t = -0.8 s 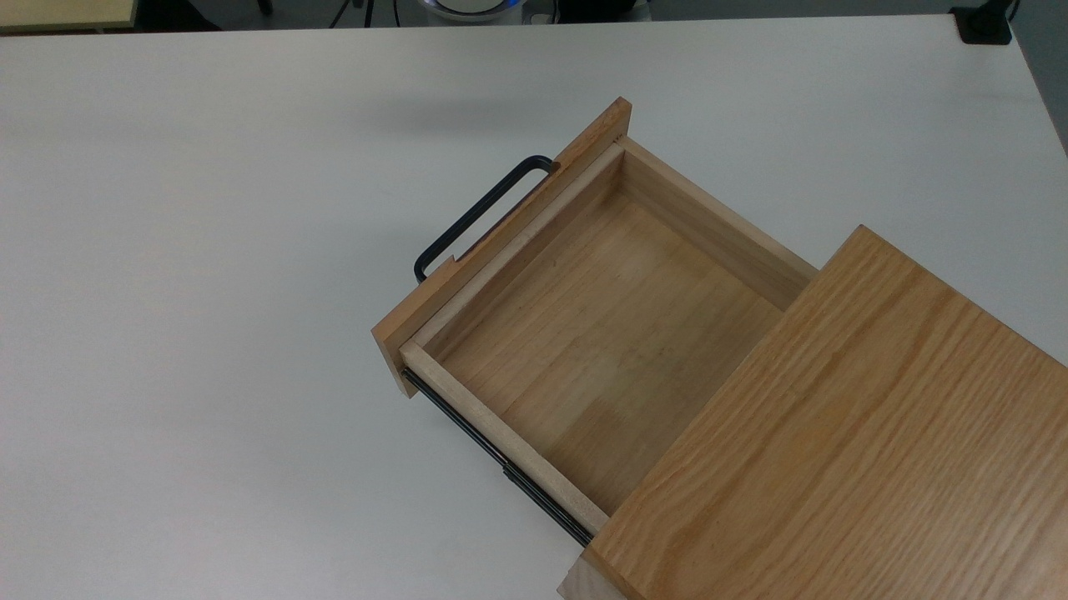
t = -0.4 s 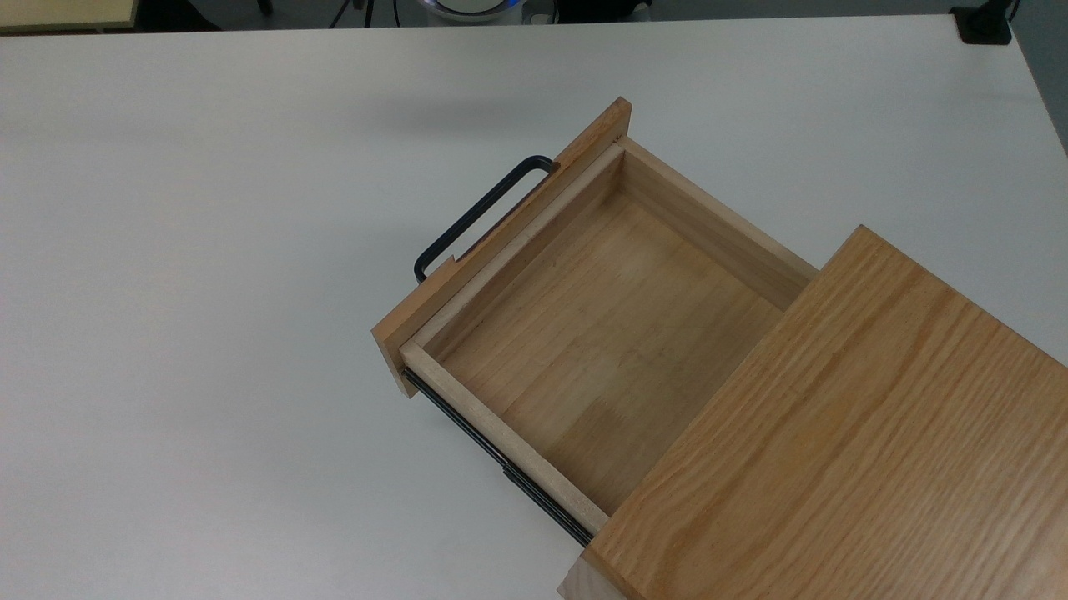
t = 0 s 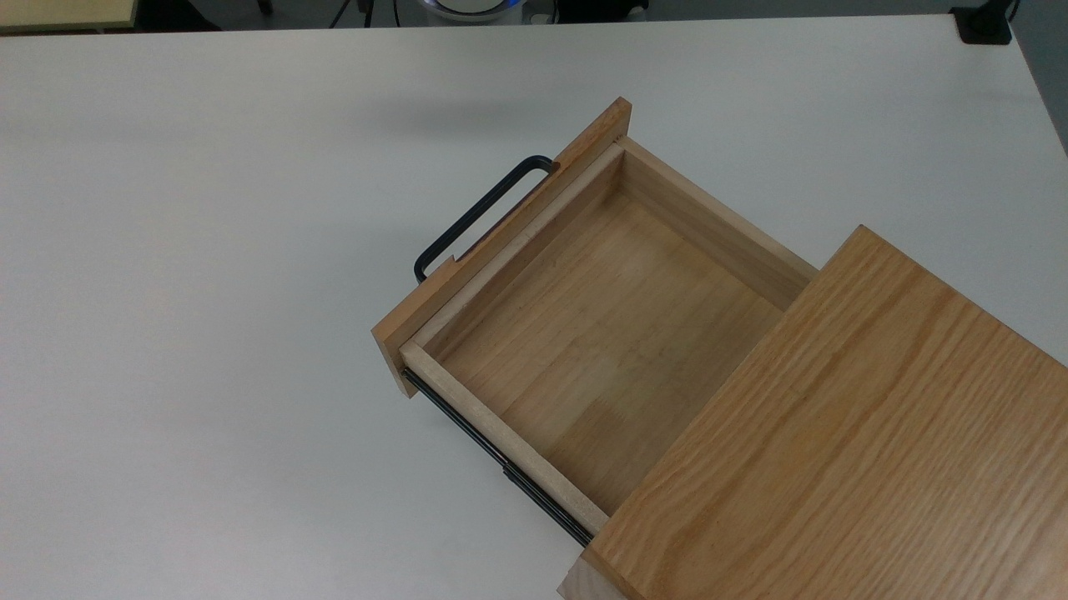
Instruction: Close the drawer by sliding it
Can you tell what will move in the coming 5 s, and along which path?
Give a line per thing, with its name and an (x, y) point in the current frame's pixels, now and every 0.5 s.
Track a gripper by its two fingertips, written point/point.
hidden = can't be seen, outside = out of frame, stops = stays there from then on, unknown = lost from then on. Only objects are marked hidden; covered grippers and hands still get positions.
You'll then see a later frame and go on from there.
wooden drawer with black handle: (601, 323) (601, 323) (601, 323) (601, 323) (601, 323) (636, 352) (706, 409) (779, 469) (812, 496) (821, 503) (821, 503)
gripper: outside/(366, 11) (283, 8)/(375, 14) (310, 44)/(383, 31) (396, 113)/(409, 110) (445, 196)/(446, 195) (476, 250)/(476, 250) (559, 280)/(559, 280) (629, 335)/(630, 335) (673, 357)/(673, 357) (636, 322)/(639, 321) (432, 130)/(494, 131)

